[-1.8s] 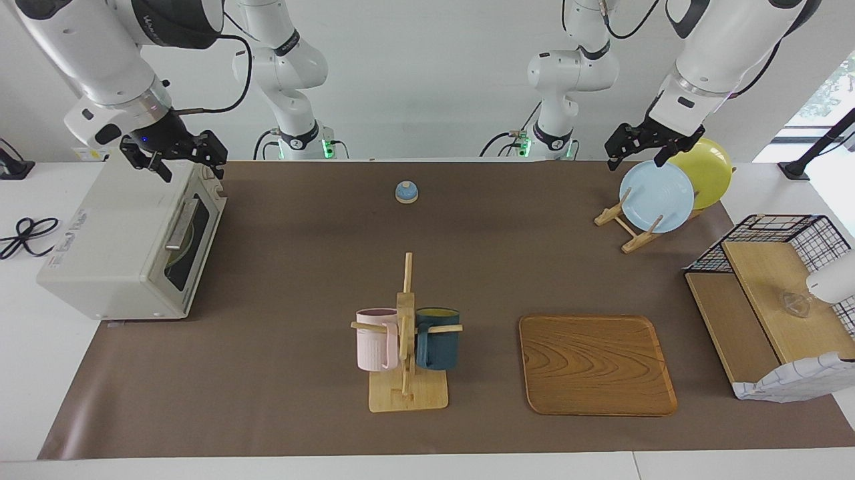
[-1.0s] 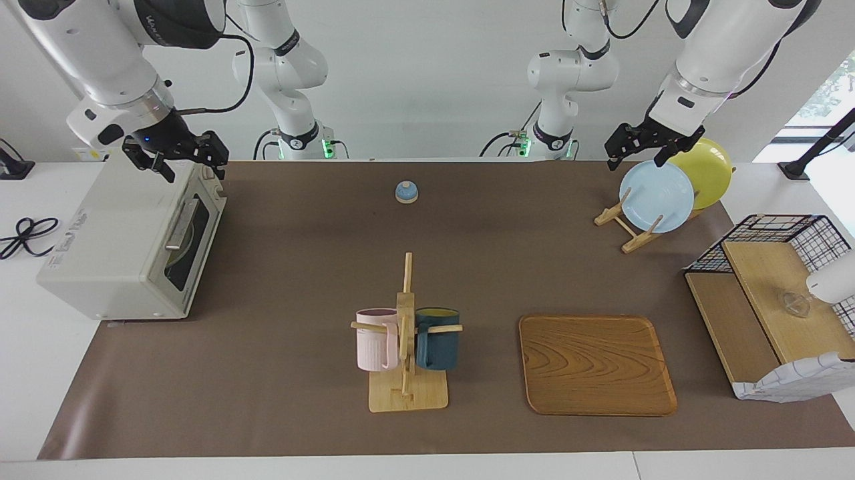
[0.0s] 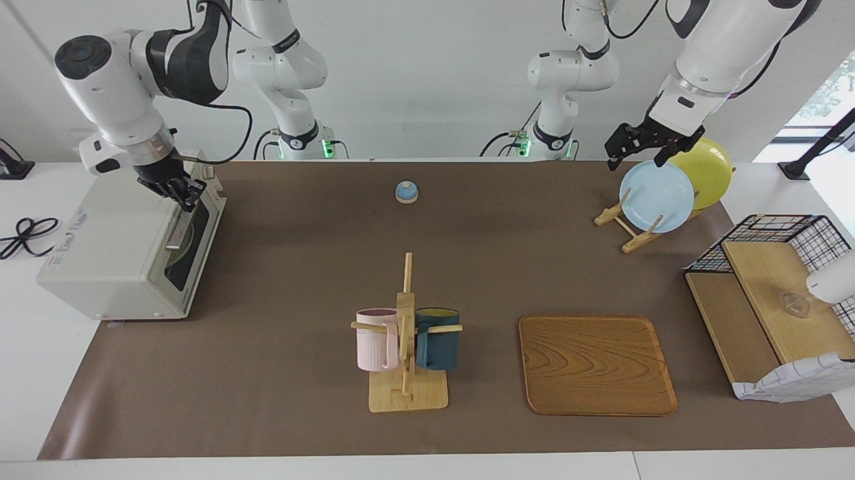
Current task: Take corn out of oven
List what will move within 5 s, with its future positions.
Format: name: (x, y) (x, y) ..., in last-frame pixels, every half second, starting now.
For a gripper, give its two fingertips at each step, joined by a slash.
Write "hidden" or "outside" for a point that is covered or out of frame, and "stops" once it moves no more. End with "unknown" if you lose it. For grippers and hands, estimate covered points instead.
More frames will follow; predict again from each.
oven door with glass window: (191, 244) (191, 244) (191, 244) (200, 244) (217, 249) (230, 257) (235, 262) stops
pale green plate: hidden hidden hidden (168, 243) (175, 244) (183, 247) (188, 248) stops
yellow corn cob: hidden hidden hidden (170, 237) (179, 236) (190, 235) (197, 237) stops
robot's right gripper: (189, 209)/(189, 209) (179, 217)/(179, 217) (179, 220)/(179, 220) (190, 223)/(190, 223) (251, 259)/(252, 259) (266, 274)/(266, 274) (271, 282)/(271, 282) (258, 255)/(271, 257) (234, 242)/(248, 245) (226, 239)/(240, 241) (221, 241)/(236, 243)

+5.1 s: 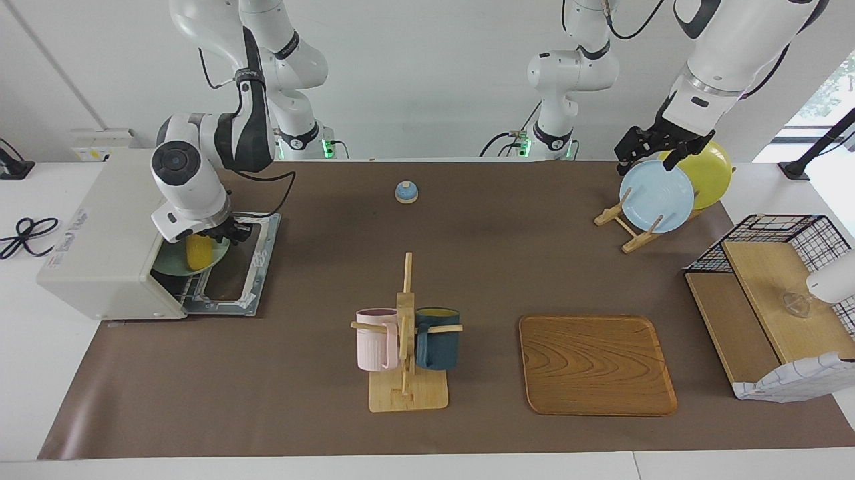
oven door with glass window: (235, 263) (235, 263) (235, 263) (235, 263) (235, 263) (235, 263) (235, 263) (235, 263) (235, 263) (215, 254) (191, 244)
pale green plate: (190, 248) (208, 248) (298, 247) (379, 251) (413, 253) (415, 260) stops
yellow corn cob: (199, 237) (214, 237) (287, 238) (363, 243) (397, 243) (413, 255) (420, 256) stops
robot's left gripper: (626, 173)/(669, 168) (624, 178)/(666, 173) (623, 180)/(665, 175) (624, 180)/(666, 175) (624, 181)/(666, 176) (623, 181)/(665, 177) (588, 193)/(632, 192) (487, 236)/(527, 234) (422, 250)/(459, 249) (413, 265)/(449, 264) (413, 266)/(448, 265)
robot's right gripper: (224, 242)/(236, 244) (237, 239)/(238, 239) (319, 238)/(320, 238) (427, 258)/(427, 258) (446, 253)/(448, 253) (423, 265)/(437, 268) (317, 269)/(317, 270) (283, 257)/(284, 257) (272, 259)/(272, 259) (265, 254)/(266, 254) (194, 217)/(195, 217)

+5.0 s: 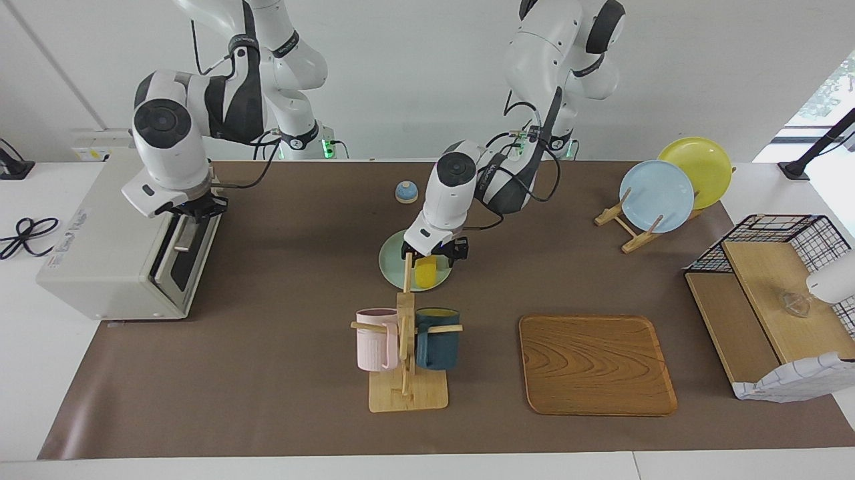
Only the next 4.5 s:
yellow corn cob: (426, 256) (429, 256) (440, 258) (519, 277) (567, 327) (590, 357) stops
robot's left gripper: (413, 266)/(448, 265) (416, 264)/(438, 264) (418, 262)/(438, 262) (517, 288)/(539, 285) (584, 357)/(606, 354) (581, 371)/(602, 368) (580, 371)/(606, 368) (599, 318)/(642, 314) (622, 219)/(667, 214) (611, 174)/(653, 170)
robot's right gripper: (194, 217)/(195, 217) (205, 195)/(213, 195) (184, 184)/(229, 184) (187, 181)/(235, 180) (187, 181)/(235, 180) (180, 181)/(228, 181) stops

